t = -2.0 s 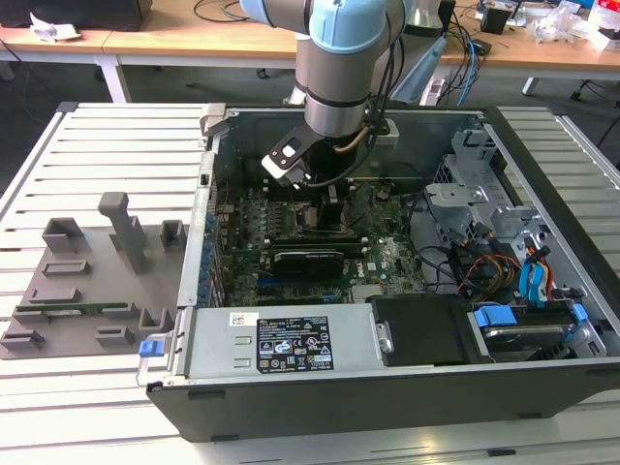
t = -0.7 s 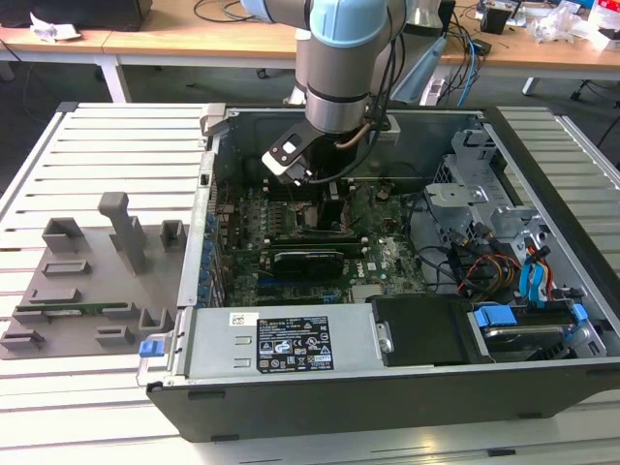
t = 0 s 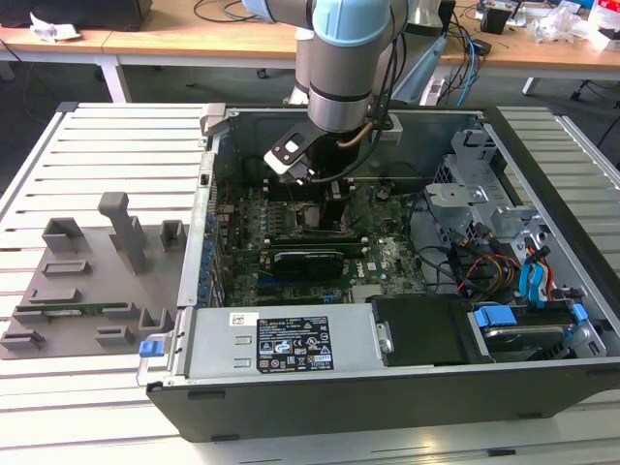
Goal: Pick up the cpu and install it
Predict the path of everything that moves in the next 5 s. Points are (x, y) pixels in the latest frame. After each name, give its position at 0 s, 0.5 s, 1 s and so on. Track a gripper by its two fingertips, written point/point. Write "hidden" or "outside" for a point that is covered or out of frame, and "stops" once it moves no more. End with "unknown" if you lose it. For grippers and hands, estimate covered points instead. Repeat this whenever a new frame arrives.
gripper: (325, 235)/(320, 212) (325, 235)/(320, 212) (325, 237)/(320, 213) (325, 237)/(320, 214) (324, 236)/(320, 216) (324, 236)/(320, 216) (325, 237)/(320, 214) (325, 230)/(321, 209) (324, 217)/(323, 213) (324, 212)/(323, 212) (324, 208)/(324, 207)

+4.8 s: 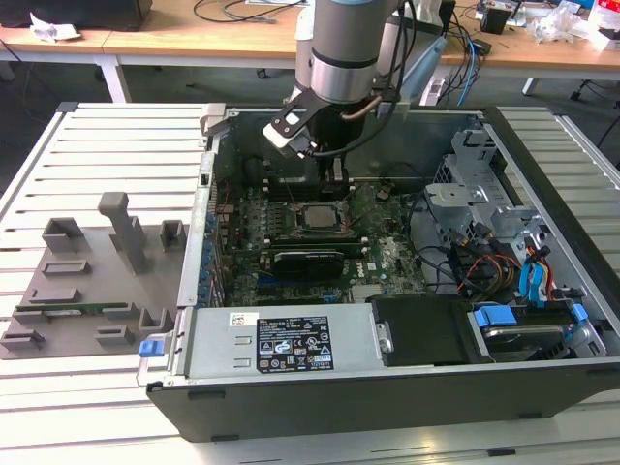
gripper: (324, 209)/(324, 209) (324, 206)/(324, 206) (325, 203)/(324, 203) (325, 198)/(325, 197) (326, 192)/(326, 191) (326, 186)/(326, 186) (326, 186)/(326, 186) (326, 186)/(326, 186) (330, 186)/(330, 186) (346, 185)/(346, 185) (366, 184)/(365, 184)

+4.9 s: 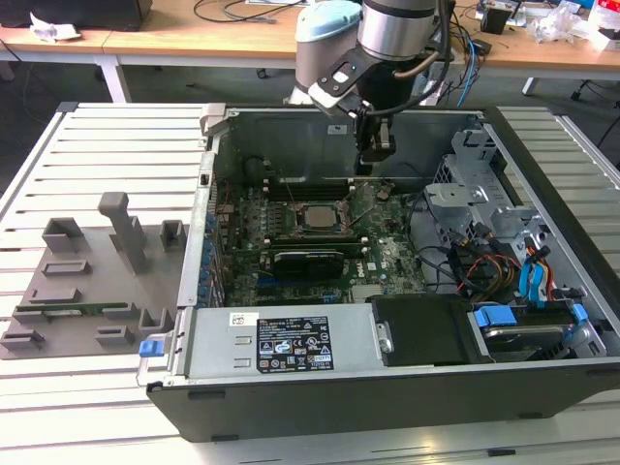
gripper: (362, 185)/(362, 184) (374, 184)/(374, 184) (387, 183)/(387, 183) (394, 183)/(394, 183) (393, 187)/(393, 187) (393, 188)/(393, 188) (392, 191)/(392, 191) (392, 194)/(391, 193) (391, 196)/(391, 196) (390, 198)/(390, 198) (388, 201)/(388, 201)

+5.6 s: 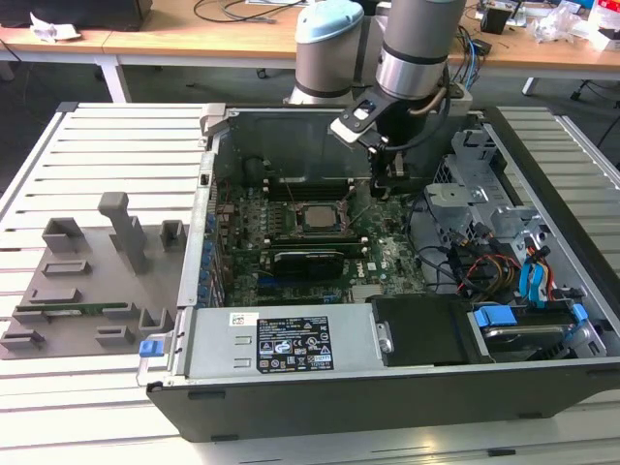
metal CPU socket retention plate: (357, 202) (354, 201) (351, 200) (346, 200) (341, 202) (335, 206) (329, 211) (323, 216) stops
gripper: (375, 203)/(375, 203) (370, 204)/(370, 204) (363, 205)/(363, 205) (357, 206)/(357, 206) (350, 208)/(350, 207) (343, 210)/(343, 210) (328, 215)/(328, 215) (314, 220)/(314, 220) (308, 223)/(308, 222) (309, 223)/(309, 223) (318, 222)/(318, 221)

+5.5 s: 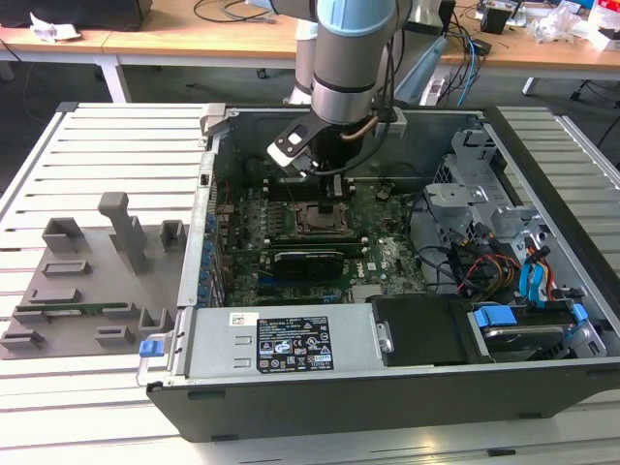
gripper: (325, 219)/(325, 219) (326, 216)/(325, 215) (326, 213)/(326, 213) (326, 210)/(326, 210) (326, 208)/(326, 207) (327, 202)/(327, 201) stops

